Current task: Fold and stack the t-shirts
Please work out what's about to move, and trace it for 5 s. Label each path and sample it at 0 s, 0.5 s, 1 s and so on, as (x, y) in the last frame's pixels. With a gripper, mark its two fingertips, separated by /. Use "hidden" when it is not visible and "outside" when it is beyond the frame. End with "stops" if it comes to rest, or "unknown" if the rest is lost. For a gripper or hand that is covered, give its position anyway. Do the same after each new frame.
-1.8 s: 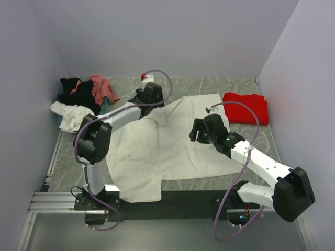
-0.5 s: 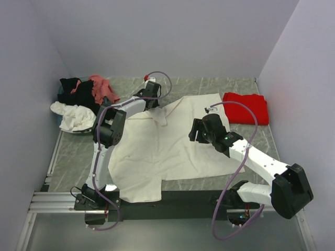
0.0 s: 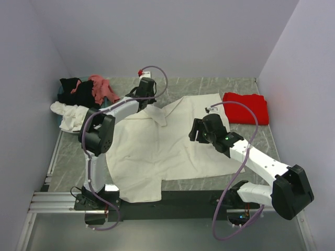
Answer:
cream white t-shirt: (170, 145) (170, 145) (170, 145) (170, 145) (168, 143) (167, 142) (167, 141) (166, 140) stops
robot's left gripper: (151, 99)/(151, 99) (151, 103)/(158, 102) (152, 107)/(156, 107) (152, 105)/(152, 105) (130, 84)/(141, 80) (138, 89)/(152, 86) (144, 92)/(156, 88) (140, 88)/(150, 83) (141, 86)/(152, 81) (141, 89)/(153, 85) (140, 113)/(153, 110)
robot's right gripper: (190, 135)/(201, 136) (190, 135)/(201, 137) (190, 135)/(201, 136) (190, 135)/(201, 136) (190, 136)/(201, 138) (189, 137)/(200, 138) (189, 137)/(200, 138) (187, 137)/(198, 138) (190, 130)/(201, 132) (194, 114)/(205, 116) (199, 114)/(209, 115)

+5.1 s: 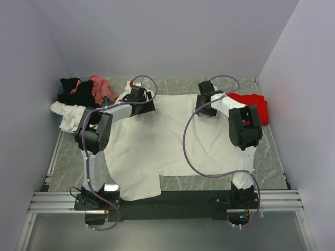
cream white t-shirt: (165, 139) (165, 137) (165, 134) (164, 134) (164, 134) (164, 134) (164, 133) (164, 131) (164, 128) stops
robot's left gripper: (140, 112)/(154, 108) (143, 106)/(156, 103) (142, 103)/(155, 100) (139, 103)/(152, 100) (138, 118)/(151, 116) (138, 119)/(151, 116) (139, 117)/(153, 114) (139, 113)/(152, 110) (140, 109)/(152, 106) (139, 105)/(152, 102) (123, 134)/(138, 129)
robot's right gripper: (199, 115)/(210, 116) (199, 111)/(209, 111) (199, 109)/(210, 110) (199, 108)/(213, 110) (197, 123)/(211, 126) (199, 122)/(212, 125) (200, 121)/(212, 123) (199, 119)/(211, 121) (198, 116)/(210, 117) (199, 111)/(211, 113) (203, 93)/(217, 96)

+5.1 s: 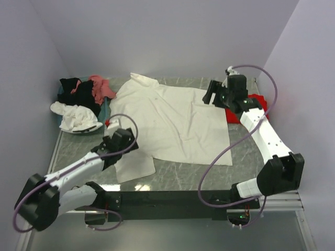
robot's left gripper: (119, 147)/(135, 142) (116, 164)/(130, 156) (115, 175)/(131, 164) (115, 178)/(129, 168) (119, 181)/(130, 173) (126, 179)/(126, 179) (136, 169)/(136, 169) (144, 152)/(144, 152) (144, 154)/(144, 154) (142, 154)/(142, 154) (139, 155)/(139, 155)
robot's right gripper: (204, 99)/(217, 102) (203, 123)/(216, 126) (202, 126)/(215, 129) (202, 126)/(215, 129) (202, 126)/(215, 129) (202, 126)/(215, 129) (207, 132)/(220, 137) (214, 148)/(228, 156) (216, 158)/(229, 167) (221, 162)/(226, 165) (223, 163)/(223, 163)

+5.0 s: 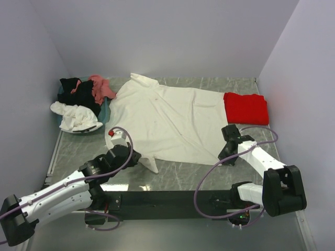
cream white t-shirt: (166, 122) (167, 121) (168, 120) (169, 119) (170, 116) (169, 113) stops
robot's left gripper: (140, 155)/(140, 155) (139, 158)/(139, 158) (138, 153)/(138, 153) (138, 129)/(138, 129) (141, 114)/(141, 114) (139, 106)/(139, 106) (137, 103)/(137, 103) (133, 101)/(133, 101) (133, 101)/(133, 101) (129, 96)/(142, 95) (129, 118)/(143, 115)
robot's right gripper: (223, 163)/(223, 163) (223, 166)/(223, 166) (222, 158)/(222, 158) (216, 140)/(216, 140) (215, 133)/(215, 133) (216, 126)/(216, 126) (217, 123)/(217, 123) (219, 124)/(219, 124) (220, 125)/(220, 125) (217, 121)/(223, 123) (219, 133)/(229, 136)

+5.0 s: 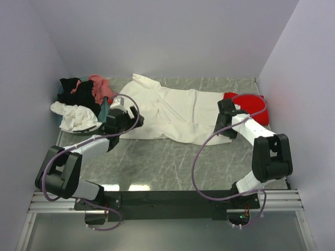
cream white t-shirt: (167, 112) (167, 112) (167, 114) (167, 115) (167, 116) (167, 117) (166, 121) (164, 130) (162, 133) stops
robot's left gripper: (129, 121)/(143, 118) (129, 131)/(143, 126) (129, 132)/(142, 128) (124, 135)/(137, 129) (123, 142)/(135, 135) (132, 133)/(145, 127) (137, 144)/(151, 140) (135, 157)/(149, 151) (126, 162)/(141, 156) (138, 150)/(154, 147) (146, 151)/(161, 149)
robot's right gripper: (219, 135)/(230, 138) (223, 137)/(233, 140) (225, 138)/(234, 142) (231, 141)/(231, 141) (234, 138)/(234, 138) (235, 138)/(235, 138) (234, 142)/(234, 142) (228, 142)/(228, 142) (230, 144)/(230, 144) (229, 137)/(238, 143) (199, 142)/(208, 144)

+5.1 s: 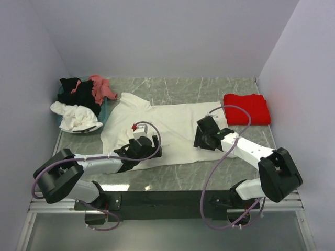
cream white t-shirt: (162, 134) (161, 136) (162, 143) (163, 149) stops
robot's left gripper: (146, 151)/(161, 149) (145, 154)/(159, 151) (144, 162)/(158, 160) (143, 167)/(157, 165) (135, 134)/(152, 129) (127, 104)/(143, 100) (130, 106)/(142, 103) (134, 107)/(139, 106) (138, 107)/(138, 107) (137, 106)/(137, 106) (136, 104)/(136, 104)
robot's right gripper: (196, 145)/(205, 147) (193, 151)/(202, 153) (195, 163)/(205, 166) (198, 170)/(208, 173) (194, 155)/(204, 157) (185, 146)/(196, 146) (185, 145)/(195, 145) (192, 137)/(202, 139) (209, 113)/(218, 117) (215, 111)/(223, 114) (217, 112)/(224, 115)

